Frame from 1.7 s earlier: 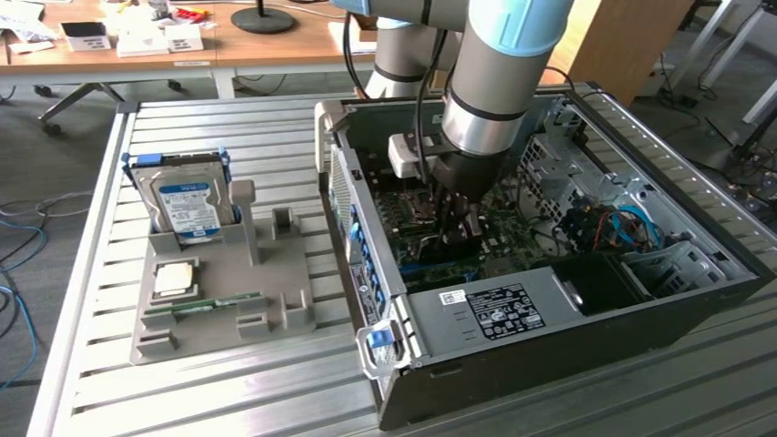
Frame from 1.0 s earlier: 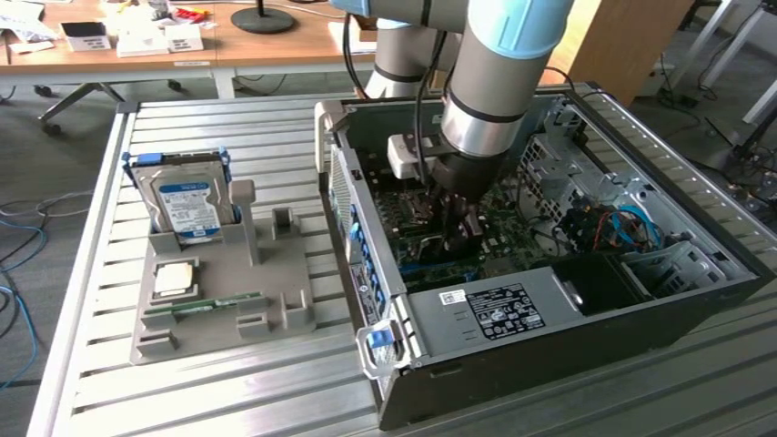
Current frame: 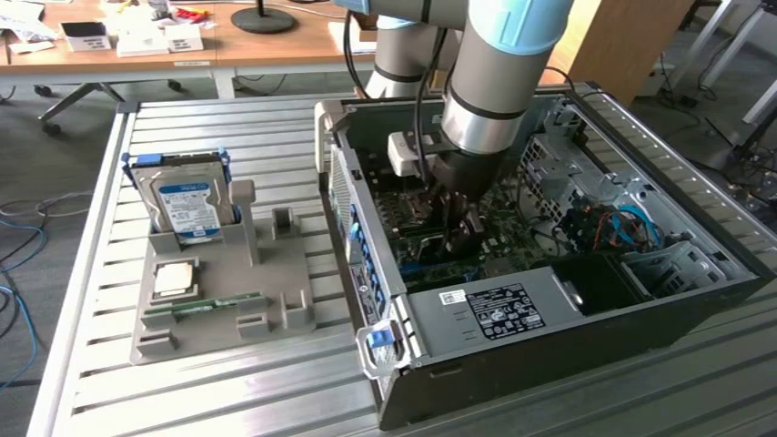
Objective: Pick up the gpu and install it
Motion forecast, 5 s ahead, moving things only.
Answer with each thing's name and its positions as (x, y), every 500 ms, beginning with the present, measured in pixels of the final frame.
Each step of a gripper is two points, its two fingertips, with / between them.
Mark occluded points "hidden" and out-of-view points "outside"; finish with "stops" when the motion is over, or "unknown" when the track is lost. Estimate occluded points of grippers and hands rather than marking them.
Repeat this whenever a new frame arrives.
gripper: (434, 227)/(445, 255) (435, 223)/(447, 251) (437, 217)/(449, 245) (438, 211)/(450, 239) (440, 205)/(452, 233) (441, 200)/(454, 229) (442, 196)/(455, 224) (444, 191)/(457, 220) stops

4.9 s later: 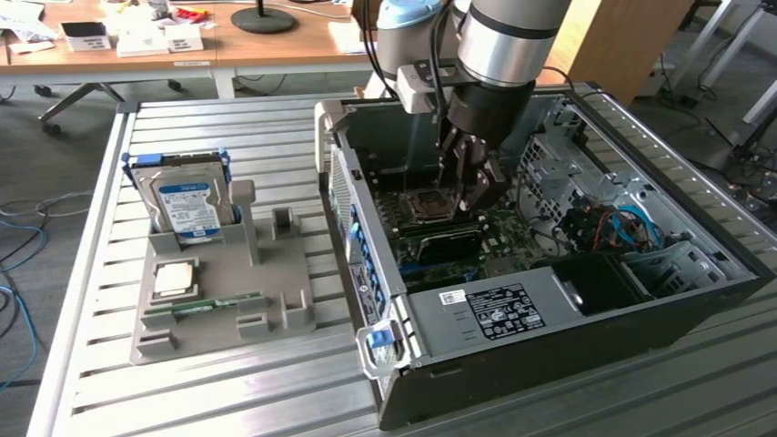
gripper: (444, 188)/(458, 217) (444, 188)/(458, 217) (444, 188)/(458, 217) (446, 193)/(455, 213) (448, 198)/(453, 208) (450, 203)/(450, 203) stops

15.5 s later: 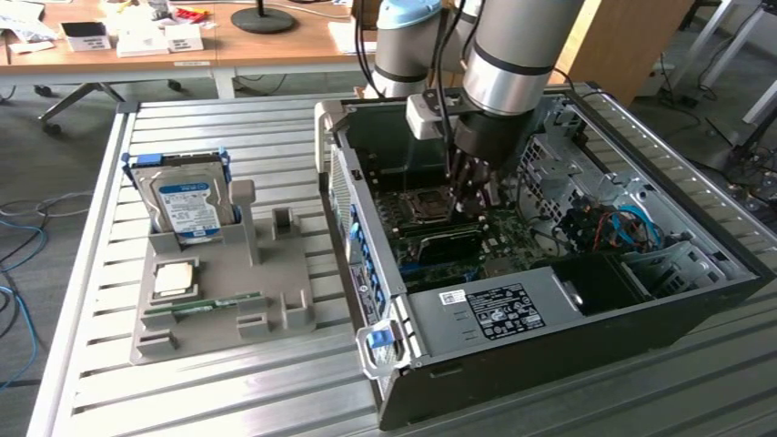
gripper: (455, 217)/(455, 217) (452, 217)/(452, 217) (448, 218)/(448, 218) (446, 220)/(446, 221) (445, 221)/(445, 221) (444, 224)/(444, 224) stops

